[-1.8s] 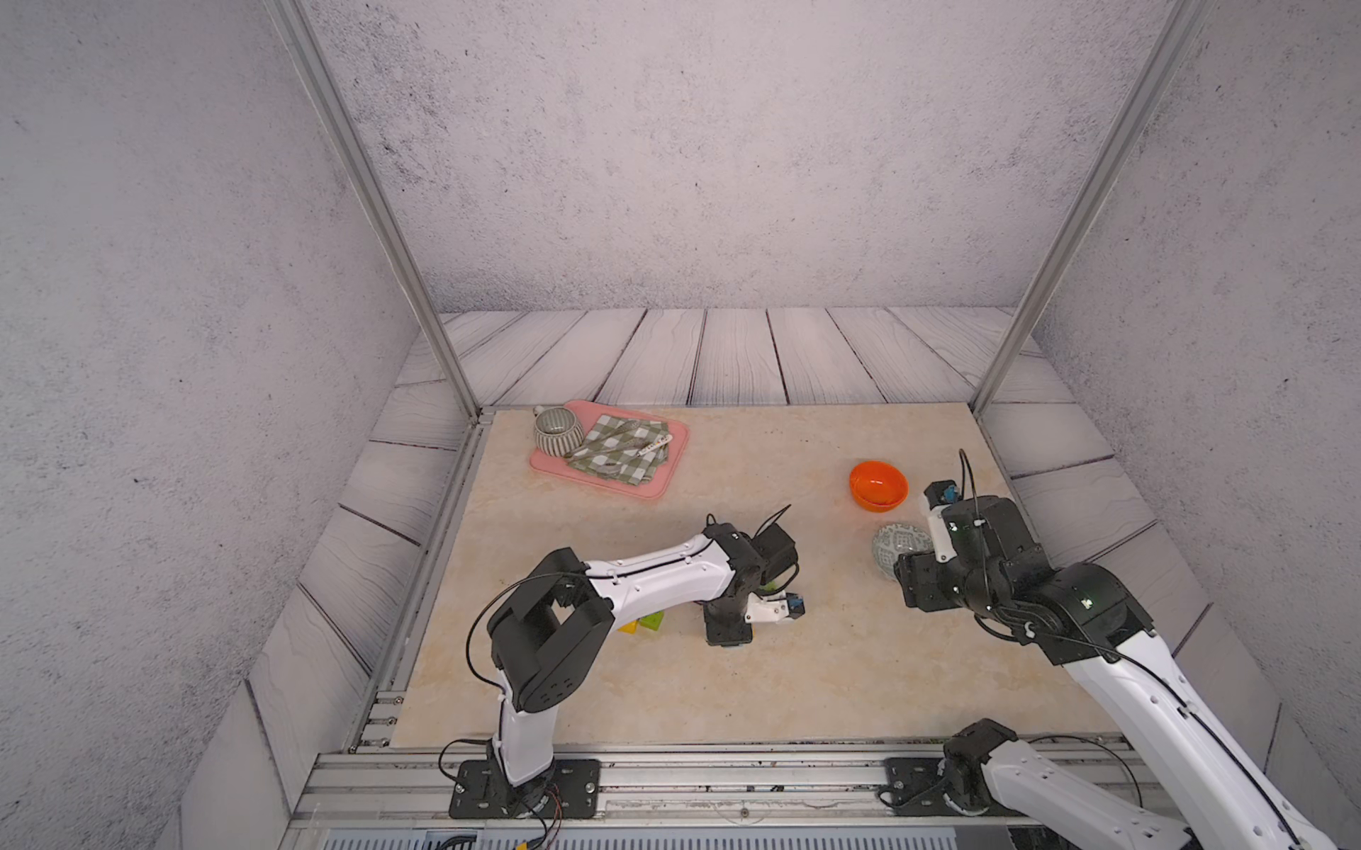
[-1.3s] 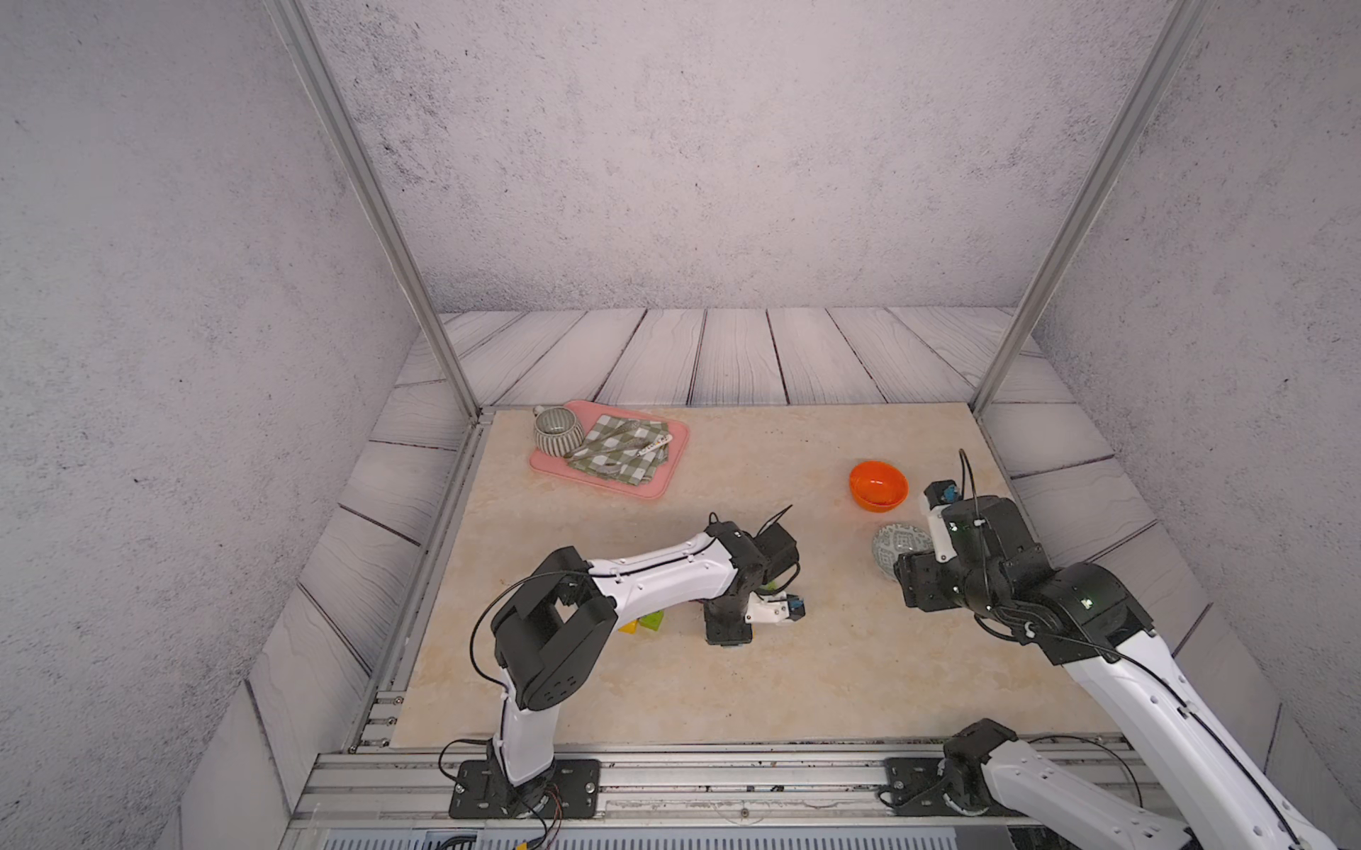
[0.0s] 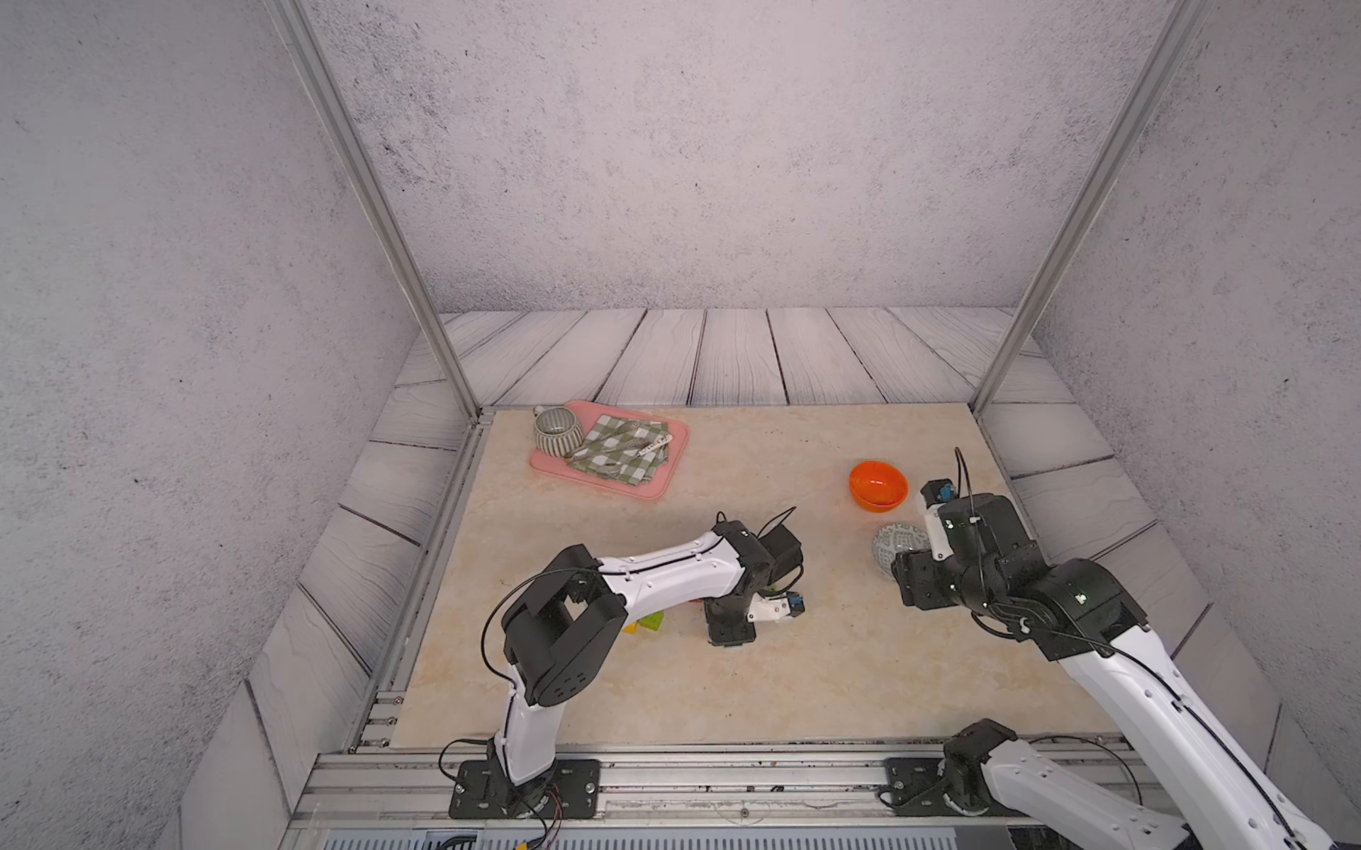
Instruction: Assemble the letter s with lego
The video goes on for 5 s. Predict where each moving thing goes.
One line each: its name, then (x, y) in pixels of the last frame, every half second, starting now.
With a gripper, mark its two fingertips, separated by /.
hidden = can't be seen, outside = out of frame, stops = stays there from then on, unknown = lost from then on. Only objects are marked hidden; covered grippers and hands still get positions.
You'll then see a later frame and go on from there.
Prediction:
robot's left gripper: (722, 625)/(725, 645) (724, 624)/(726, 644) (723, 623)/(726, 643) (724, 622)/(728, 649) (729, 628)/(734, 654) (731, 634)/(734, 653) (756, 566)/(760, 585) (756, 581)/(759, 598) stops

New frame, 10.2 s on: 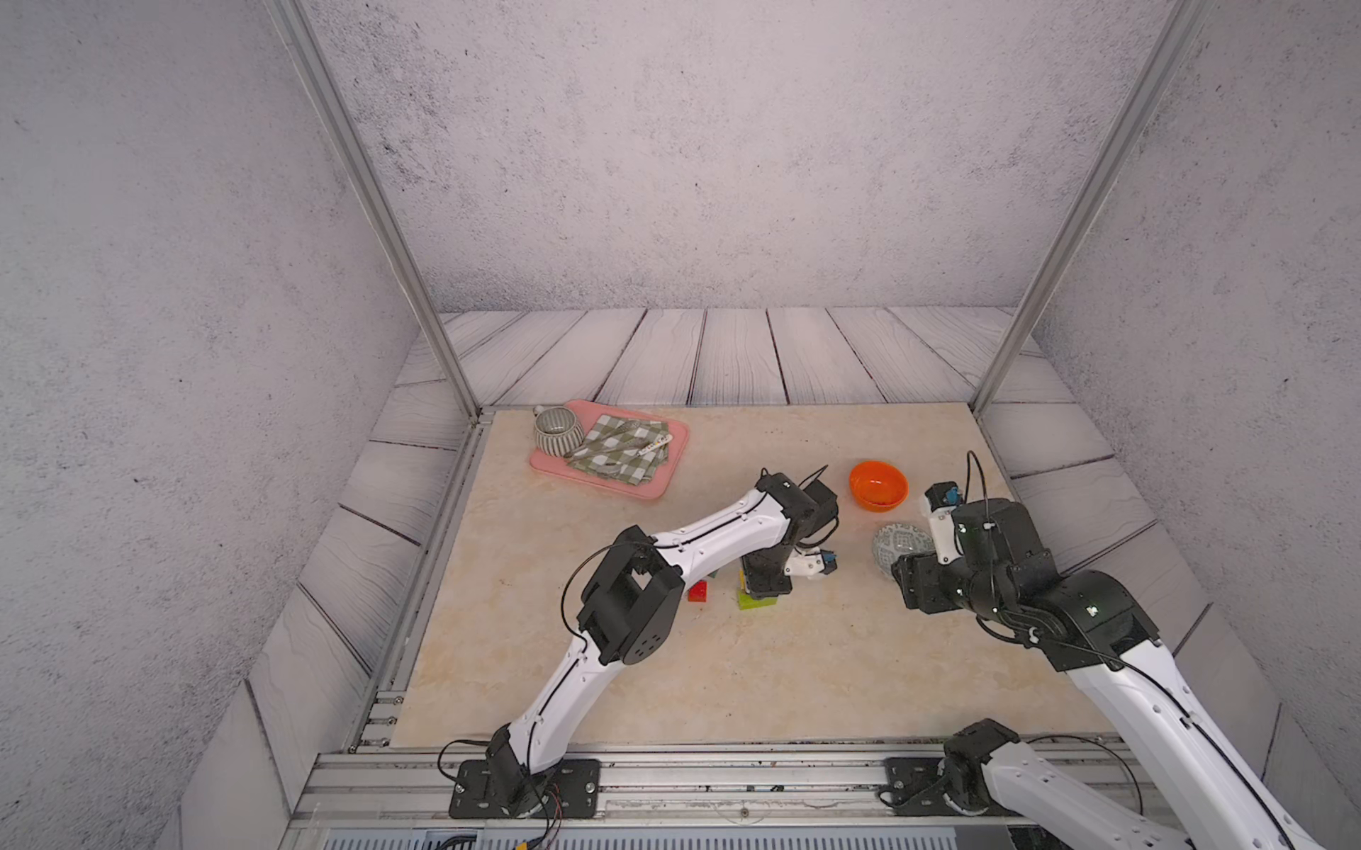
small blue lego brick: (759, 586) (759, 586) (759, 586) (749, 595) hidden hidden (687, 589) hidden (710, 574) (732, 555) (767, 523)
yellow and orange lego stack: (757, 580) (757, 580) (757, 580) (729, 589) (689, 599) (688, 598) (687, 597) hidden (704, 584) (721, 565) (749, 531)
small red lego brick: (698, 591) (698, 591) (698, 591) (698, 591) hidden hidden (672, 578) stops
robot's left gripper: (754, 580)/(757, 598) (755, 580)/(757, 599) (754, 581)/(757, 599) (750, 583)/(754, 605) (745, 585)/(750, 610) (723, 517)/(744, 553) (597, 506)/(639, 511) (576, 513)/(617, 510) (583, 512)/(623, 509) (653, 538)/(681, 529) (718, 517)/(736, 510)
robot's right gripper: (896, 568)/(942, 561) (895, 568)/(942, 562) (895, 568)/(942, 562) (895, 568)/(942, 562) (896, 568)/(942, 562) (883, 556)/(928, 549) (734, 614)/(768, 592) (669, 608)/(697, 576) (686, 601)/(698, 588) (764, 538)/(774, 535) (765, 531)/(769, 533)

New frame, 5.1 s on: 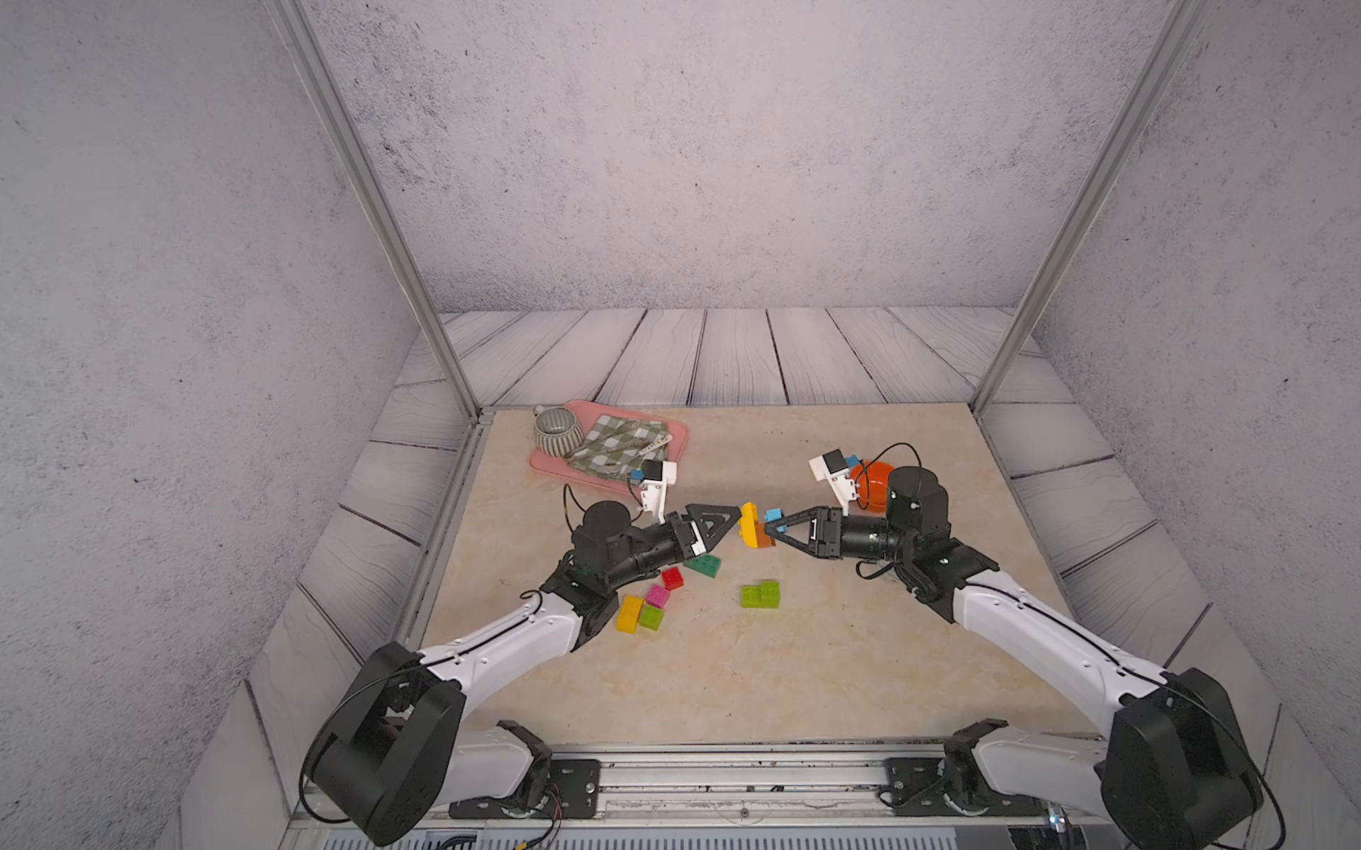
small blue lego brick: (774, 516) (769, 504) (766, 499) (773, 502) (785, 512) (768, 616) (757, 656) (764, 655) (766, 659) hidden hidden
yellow and orange lego stack: (755, 525) (748, 511) (745, 506) (746, 505) (746, 508) (704, 508) (694, 532) (687, 537) (676, 540) (655, 533) (653, 535)
robot's left gripper: (722, 517)/(738, 509) (730, 518)/(743, 510) (746, 514)/(754, 509) (751, 510)/(757, 507) (744, 515)/(752, 512) (699, 514)/(714, 516) (688, 539)/(704, 542) (683, 540)/(699, 544) (671, 547)/(688, 551) (649, 539)/(667, 543) (646, 539)/(664, 543)
robot's right gripper: (767, 528)/(770, 530) (762, 514)/(763, 517) (759, 508)/(758, 513) (759, 508)/(758, 517) (777, 518)/(778, 522) (762, 619)/(769, 623) (748, 665)/(765, 663) (760, 661)/(787, 651) (770, 667)/(797, 650) (753, 664)/(777, 647) (765, 661)/(779, 651)

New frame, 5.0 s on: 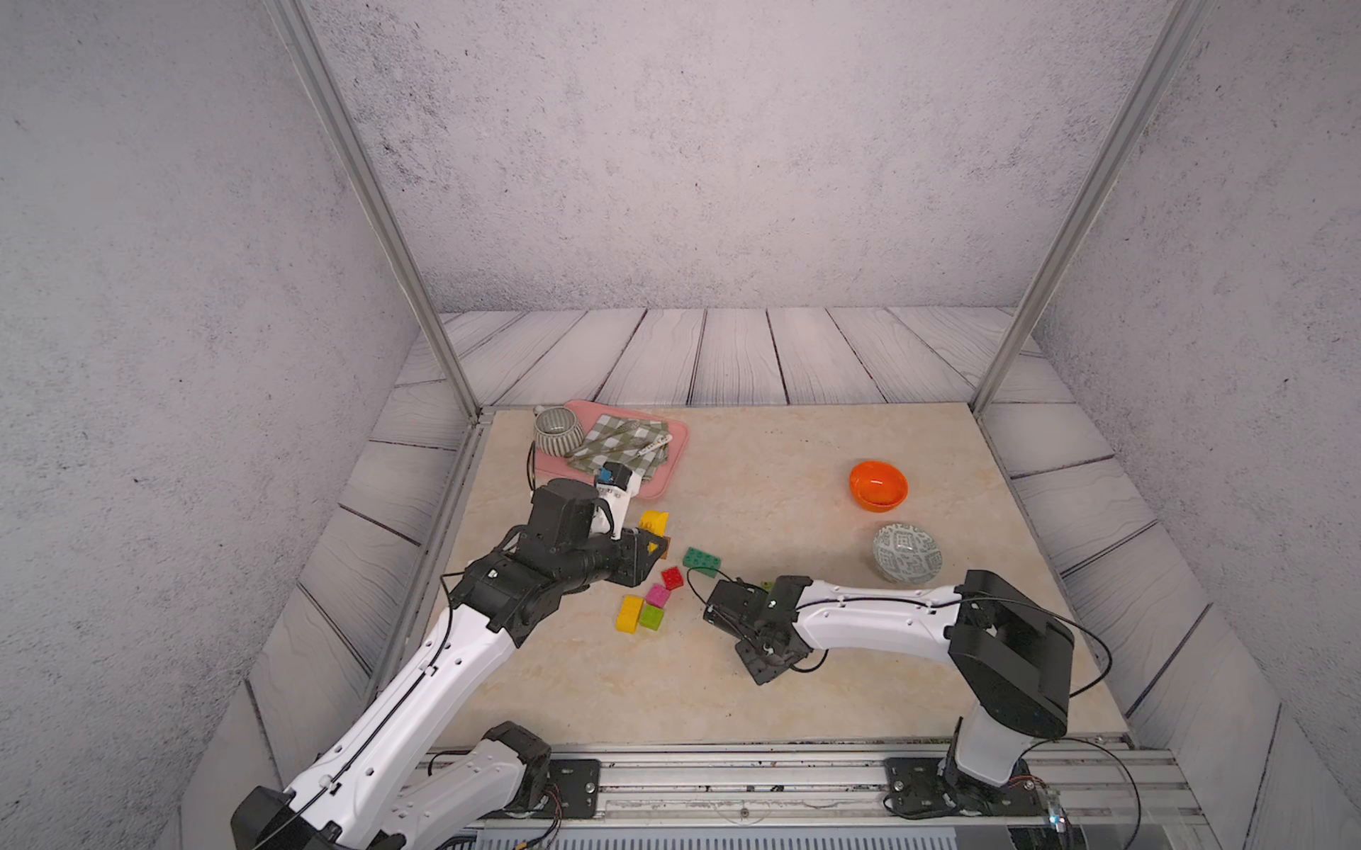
small blue lego brick: hidden (742, 644) (732, 659) (738, 654) (734, 650) (738, 648) (720, 647) (698, 618) hidden hidden hidden
robot's right gripper: (765, 661)/(779, 651) (727, 652)/(739, 651) (722, 660)/(741, 661) (742, 653)/(761, 652) (724, 656)/(748, 646) (742, 658)/(752, 652) (730, 665)/(738, 665) (723, 635)/(743, 638) (691, 630)/(725, 616) (692, 624)/(724, 609) (696, 612)/(713, 603)

